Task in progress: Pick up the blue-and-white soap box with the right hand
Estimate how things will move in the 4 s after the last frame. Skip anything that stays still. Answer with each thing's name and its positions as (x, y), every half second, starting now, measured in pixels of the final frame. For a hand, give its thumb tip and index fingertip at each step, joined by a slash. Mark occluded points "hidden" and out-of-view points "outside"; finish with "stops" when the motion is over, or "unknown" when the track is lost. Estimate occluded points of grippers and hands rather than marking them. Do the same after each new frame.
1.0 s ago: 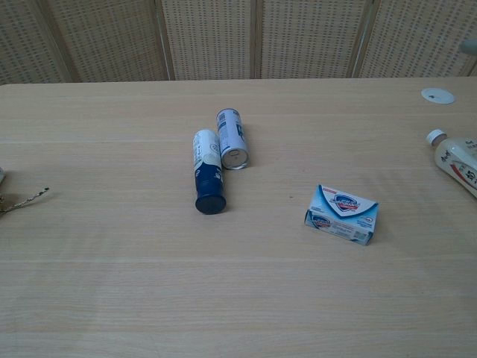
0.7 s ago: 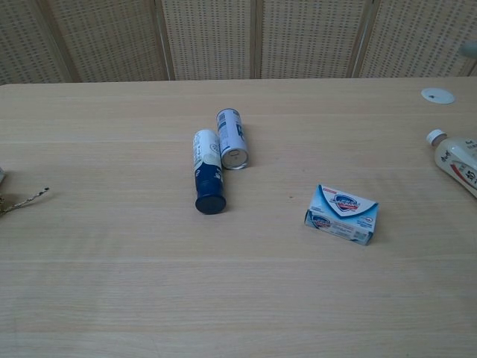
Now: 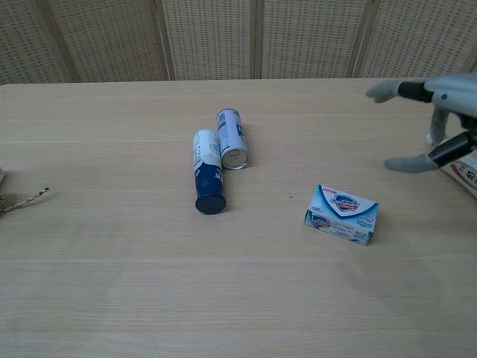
blue-and-white soap box: (342, 214) (342, 214) (342, 214) (342, 214) (342, 214) (342, 214) (342, 213) (340, 160) (362, 55)
right robot hand: (386, 163)/(367, 94) (352, 197)/(332, 129) (337, 213)/(322, 149) (333, 220)/(324, 159) (332, 227)/(327, 168) (339, 237)/(329, 183) (345, 239)/(332, 192) (348, 185)/(335, 139) (368, 76)/(355, 42)

